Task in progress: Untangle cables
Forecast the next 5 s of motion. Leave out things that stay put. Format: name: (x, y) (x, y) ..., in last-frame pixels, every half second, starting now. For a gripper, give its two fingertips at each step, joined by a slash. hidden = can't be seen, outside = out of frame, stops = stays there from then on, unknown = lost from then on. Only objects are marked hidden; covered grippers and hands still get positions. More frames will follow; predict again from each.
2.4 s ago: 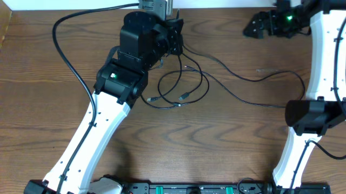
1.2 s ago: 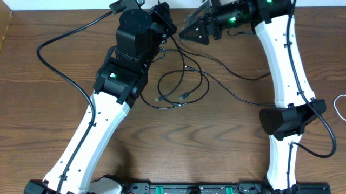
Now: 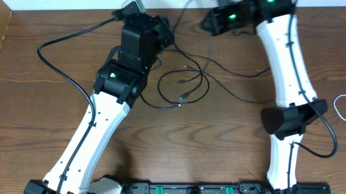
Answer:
long black cable: (232, 73) (250, 69) (254, 70) (258, 71) (263, 72) (264, 71) (264, 71) (265, 70) stops
robot's left gripper: (155, 25)/(166, 18) (142, 34)/(156, 29) (141, 37)/(155, 33) (141, 39)/(155, 35) (140, 40)/(155, 36) (140, 43)/(154, 39) (140, 46)/(154, 42) (140, 51)/(154, 48) (173, 62)/(184, 66) (186, 63)/(201, 70) (190, 67)/(204, 71)
robot's right gripper: (205, 26)/(205, 26) (306, 34)/(306, 34) (302, 58)/(325, 63) (250, 53)/(267, 50) (207, 69)/(216, 59) (208, 79)/(217, 70) (216, 77)/(220, 74) (219, 78)/(219, 78) (220, 68)/(220, 68) stops

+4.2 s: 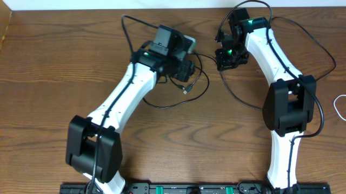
long black cable: (266, 69) (266, 69) (267, 68) (267, 68) (272, 65) (278, 63) (281, 61) (281, 61) (281, 61) (285, 61) (292, 61)
short black cable: (172, 79) (171, 78) (170, 77) (168, 76) (166, 78) (163, 80) stops
robot's left gripper: (183, 65)/(195, 71) (185, 64)/(200, 69) (193, 68)/(204, 71) (192, 73)/(193, 73) (151, 60)/(152, 60) (147, 63)/(147, 63) stops
robot's right gripper: (219, 69)/(219, 69) (218, 69)/(218, 69) (219, 68)/(219, 68) (221, 67)/(221, 67) (225, 65)/(225, 65) (272, 22)/(272, 22) (317, 41)/(318, 41) (255, 48)/(275, 45) (244, 63)/(262, 59) (244, 68)/(262, 64) (271, 65)/(288, 65)

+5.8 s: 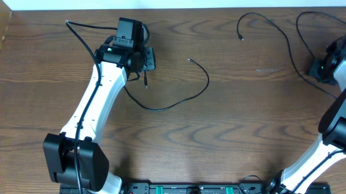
long black cable: (310, 58) (310, 58) (310, 58) (311, 57) (314, 57) (324, 61) (329, 64) stops
robot's left gripper: (147, 61)/(148, 60) (147, 60)/(148, 60) (147, 59)/(148, 59) (147, 58)/(148, 58) (147, 57)/(148, 57) (147, 57)/(148, 57) (147, 55)/(149, 55) (152, 57)/(155, 57) (161, 70)/(184, 71) (105, 60)/(129, 51) (104, 61)/(128, 52)
robot's right gripper: (311, 69)/(327, 75) (261, 34)/(279, 34) (235, 34)/(250, 32) (240, 34)/(245, 34) (244, 36)/(244, 36) (325, 22)/(325, 22) outside (284, 43)/(306, 48) (230, 43)/(251, 44) (177, 61)/(197, 56) (179, 70)/(186, 68)

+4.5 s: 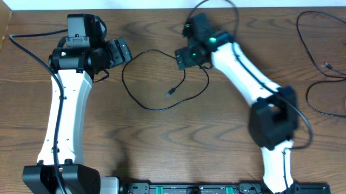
short black cable: (165, 80) (165, 80) (164, 82) (167, 84) (178, 80) (188, 81) (189, 81) (189, 81) (191, 81) (188, 80) (182, 79)
robot's right gripper: (178, 61)/(199, 55) (179, 69)/(186, 67) (181, 81)/(185, 80) (188, 69)/(188, 69) (225, 61)/(225, 61) (232, 83)/(232, 83) (211, 81)/(226, 78) (219, 90)/(236, 87) (219, 84)/(232, 83) (221, 81)/(224, 81) (219, 74)/(219, 74)

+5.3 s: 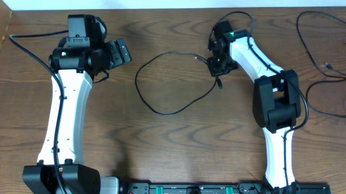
short black cable: (180, 80) (182, 80) (184, 80) (221, 78) (238, 78) (238, 78) (238, 78) (238, 78) (238, 78) (254, 68) (269, 58)
robot's left gripper: (104, 62)/(128, 52) (104, 62)/(128, 52) (104, 62)/(128, 52) (103, 60)/(128, 51) (103, 59)/(128, 50) (103, 56)/(127, 47) (110, 60)/(130, 53) (116, 63)/(136, 57) stops
robot's right gripper: (216, 74)/(216, 74) (220, 70)/(220, 70) (222, 74)/(222, 74) (305, 50)/(305, 50) (338, 63)/outside (232, 43)/(243, 41) (184, 60)/(195, 62) (181, 67)/(191, 71) (187, 72)/(188, 72) (192, 70)/(192, 70) (253, 26)/(253, 26)

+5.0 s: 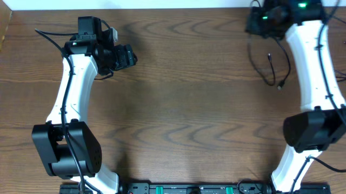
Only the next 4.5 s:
short black cable: (269, 58) (312, 60) (330, 85) (328, 108) (327, 109) (327, 109) hidden hidden hidden (327, 109)
robot's left gripper: (117, 65)/(136, 59) (117, 65)/(136, 59) (117, 65)/(136, 59) (117, 65)/(136, 59) (109, 50)/(131, 46) (106, 50)/(132, 45) stops
robot's right gripper: (253, 26)/(253, 26) outside outside outside (318, 29)/outside (246, 42)/(275, 37) (235, 44)/(265, 41) (243, 44)/(276, 39) (261, 74)/(296, 66) (255, 107)/(286, 102)

